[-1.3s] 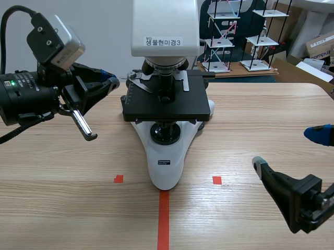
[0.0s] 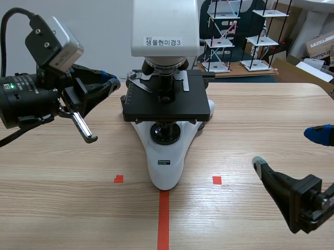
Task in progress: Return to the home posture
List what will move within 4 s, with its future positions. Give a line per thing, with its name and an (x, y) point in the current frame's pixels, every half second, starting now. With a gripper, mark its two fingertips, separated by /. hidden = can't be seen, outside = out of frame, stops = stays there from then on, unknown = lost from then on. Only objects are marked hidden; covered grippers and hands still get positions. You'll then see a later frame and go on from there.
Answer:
robot's left gripper: (116, 82)/(116, 82) (60, 89)/(84, 108) (33, 126)/(80, 155) (9, 150)/(63, 180) (4, 144)/(59, 174) stops

